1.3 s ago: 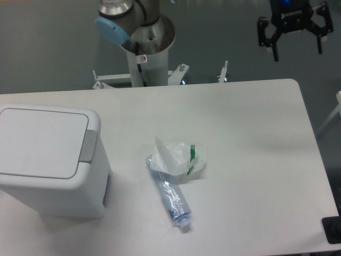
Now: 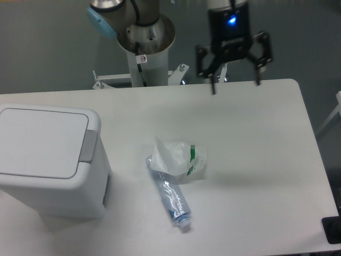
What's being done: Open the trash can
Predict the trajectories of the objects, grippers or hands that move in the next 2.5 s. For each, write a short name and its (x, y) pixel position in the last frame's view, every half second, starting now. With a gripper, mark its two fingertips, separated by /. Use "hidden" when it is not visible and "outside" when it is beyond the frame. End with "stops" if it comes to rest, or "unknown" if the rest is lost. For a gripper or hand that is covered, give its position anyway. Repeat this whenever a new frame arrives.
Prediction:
white trash can lid: (40, 143) (40, 143) (40, 143) (40, 143) (40, 143) (2, 120)
gripper: (258, 82)/(217, 91) (198, 113)/(158, 118) (157, 134)/(117, 134) (138, 146)/(98, 145) (134, 151)/(94, 150) (134, 153)/(94, 151)

